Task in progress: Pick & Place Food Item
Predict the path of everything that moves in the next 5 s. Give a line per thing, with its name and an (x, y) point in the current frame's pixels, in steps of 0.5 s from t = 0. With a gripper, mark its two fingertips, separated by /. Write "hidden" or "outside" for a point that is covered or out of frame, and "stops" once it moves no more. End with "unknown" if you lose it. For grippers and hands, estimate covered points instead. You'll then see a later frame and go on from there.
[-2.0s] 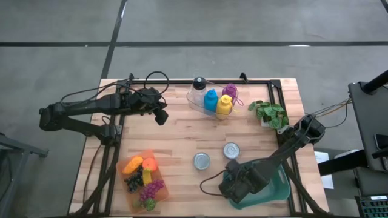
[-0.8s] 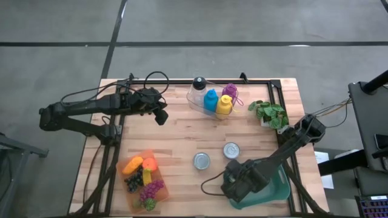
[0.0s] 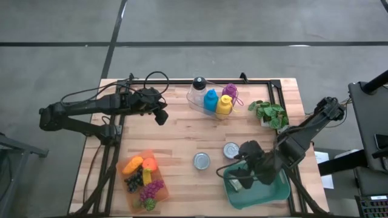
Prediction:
robot's left gripper: (167, 105)/(167, 105) (167, 105)/(167, 105) (167, 105)/(167, 105) (167, 105)/(167, 105) (167, 105)/(167, 105) (167, 105)/(167, 105) (170, 120)/(170, 120) (168, 133)/(168, 133) stops
robot's right gripper: (230, 173)/(236, 159) (221, 169)/(227, 156) (212, 150)/(221, 143) (213, 144)/(224, 137) (213, 142)/(223, 136) (210, 149)/(221, 143) (208, 155)/(219, 148) (207, 158)/(216, 148) (203, 162)/(211, 152) (192, 153)/(201, 143) (190, 142)/(200, 132)

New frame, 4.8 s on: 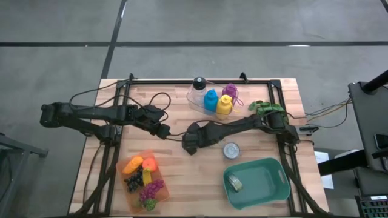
robot's left gripper: (170, 134)/(170, 134) (170, 134)/(170, 134) (170, 133)/(170, 133) (171, 133)/(171, 133) (175, 139)/(175, 139) (182, 137)/(182, 137) (178, 137)/(178, 137) (177, 139)/(177, 139) (181, 138)/(181, 138) stops
robot's right gripper: (192, 142)/(202, 133) (193, 140)/(203, 130) (198, 142)/(208, 132) (199, 143)/(209, 133) (199, 136)/(210, 130) (202, 139)/(213, 134) (196, 137)/(208, 133) (192, 139)/(204, 134) (202, 138)/(214, 133) stops

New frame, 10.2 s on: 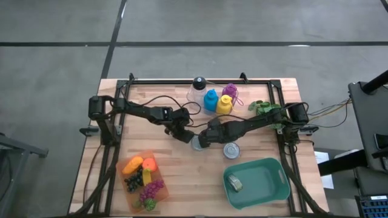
robot's right gripper: (204, 138)/(216, 134) (204, 134)/(216, 130) (212, 140)/(223, 133) (217, 141)/(226, 132) (220, 139)/(227, 129) (218, 136)/(225, 128) (210, 140)/(218, 128) (208, 141)/(216, 130) (208, 139)/(215, 129) (207, 140)/(215, 129) (207, 145)/(213, 133)

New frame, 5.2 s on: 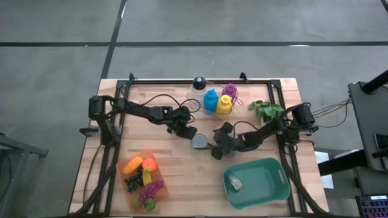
silver tin can: (199, 142) (199, 142) (199, 142) (198, 142) (198, 143) (198, 141) (197, 140) (196, 137) stops
robot's left gripper: (191, 139)/(191, 139) (191, 139)/(191, 139) (191, 139)/(191, 139) (191, 139)/(191, 139) (192, 139)/(192, 139) (192, 140)/(192, 140) (200, 137)/(200, 137) (199, 140)/(199, 140) (199, 140)/(199, 140) (199, 141)/(199, 141) (198, 133)/(198, 133)
robot's right gripper: (206, 143)/(212, 131) (206, 143)/(211, 131) (206, 142)/(208, 129) (205, 142)/(207, 129) (204, 144)/(206, 130) stops

